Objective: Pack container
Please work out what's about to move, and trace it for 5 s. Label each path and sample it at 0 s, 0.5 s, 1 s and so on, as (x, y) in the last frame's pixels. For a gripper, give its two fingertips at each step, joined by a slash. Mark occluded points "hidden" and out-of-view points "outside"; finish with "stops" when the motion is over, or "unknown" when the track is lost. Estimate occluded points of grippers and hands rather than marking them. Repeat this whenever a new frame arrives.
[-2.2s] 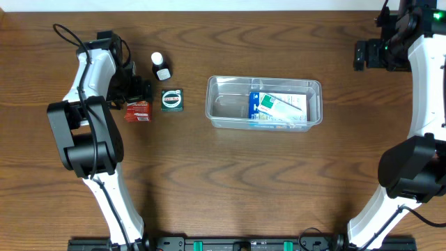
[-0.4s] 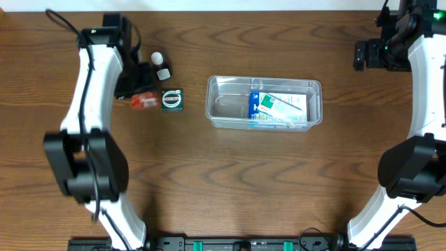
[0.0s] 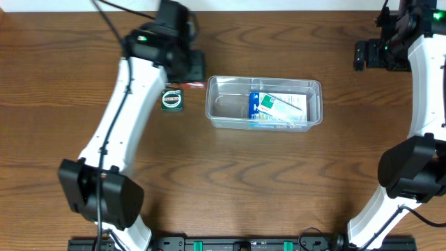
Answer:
red medicine box: (192, 79) (232, 92) (233, 99) (235, 105) (235, 107) (235, 106) (236, 106) stops
robot's left gripper: (189, 70)/(209, 69) (229, 82)/(248, 83) (230, 91)/(248, 92) (233, 99)/(250, 101) (232, 103)/(249, 104) (232, 103)/(252, 105) (232, 104)/(256, 106) (232, 101)/(259, 104) (236, 96)/(255, 98) (242, 96)/(251, 96) (242, 98)/(251, 99)

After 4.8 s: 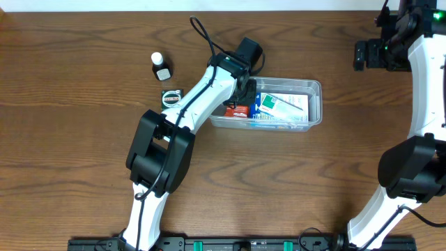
dark green box with round white label: (172, 100) (172, 100) (172, 100) (172, 100) (172, 100) (173, 100) (174, 100) hidden hidden hidden (244, 102)
robot's left gripper: (242, 98)/(250, 99) (244, 98)/(252, 99) (227, 80)/(247, 84) (162, 77)/(190, 75) (159, 95)/(188, 93) (161, 99)/(191, 97) (168, 100)/(186, 99) (168, 104)/(185, 104) (189, 80)/(209, 83) (231, 89)/(251, 92) (238, 100)/(256, 101)

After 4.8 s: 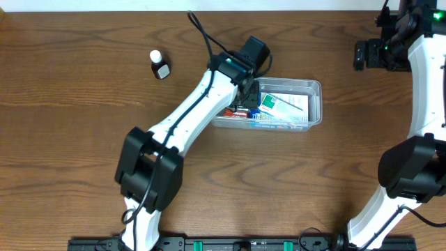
dark green box with round white label: (243, 102) (245, 103) (245, 109) (249, 112) stops
robot's left gripper: (236, 98)/(255, 100) (237, 99)/(258, 101) (236, 96)/(258, 97) (231, 97)/(252, 98) (232, 84)/(254, 87) (166, 43)/(192, 41) (138, 30)/(166, 27) (140, 37)/(167, 35) (146, 50)/(167, 48) (149, 55)/(167, 53) (157, 56)/(164, 56)

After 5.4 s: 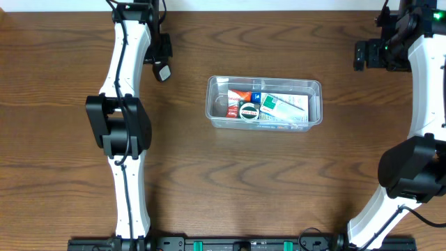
dark bottle with white cap: (161, 68) (185, 77) (207, 82) (217, 85) (218, 91) (218, 89) (216, 96) stops
robot's left gripper: (156, 58)/(163, 57) (169, 52)/(178, 52) (208, 72)/(217, 71) (218, 73)/(226, 71) (224, 81)/(231, 79) (221, 77)/(227, 74) (217, 87)/(223, 83) (211, 85)/(230, 77) (197, 69)/(235, 62) (167, 91)/(212, 87) (162, 86)/(208, 86)

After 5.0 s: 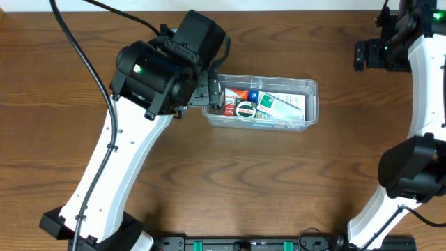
robot's left gripper: (162, 86)/(208, 86) (134, 51)/(179, 41) (95, 102)/(132, 89) (107, 136)/(144, 130) (110, 142)/(147, 137) (115, 144)/(152, 141) stops
robot's right gripper: (356, 63)/(393, 65) (356, 63)/(393, 65) (356, 63)/(393, 65) (356, 63)/(393, 65) (356, 63)/(393, 65) (356, 63)/(393, 65) (356, 63)/(393, 65) (356, 63)/(393, 65) (358, 60)/(397, 61) (354, 53)/(402, 48) (334, 108)/(381, 100)

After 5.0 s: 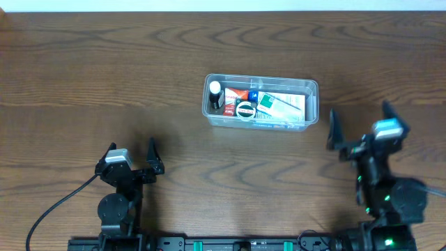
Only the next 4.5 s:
robot's right gripper: (334, 108)/(381, 100) (318, 138)/(358, 131) (318, 143)/(356, 137) stops

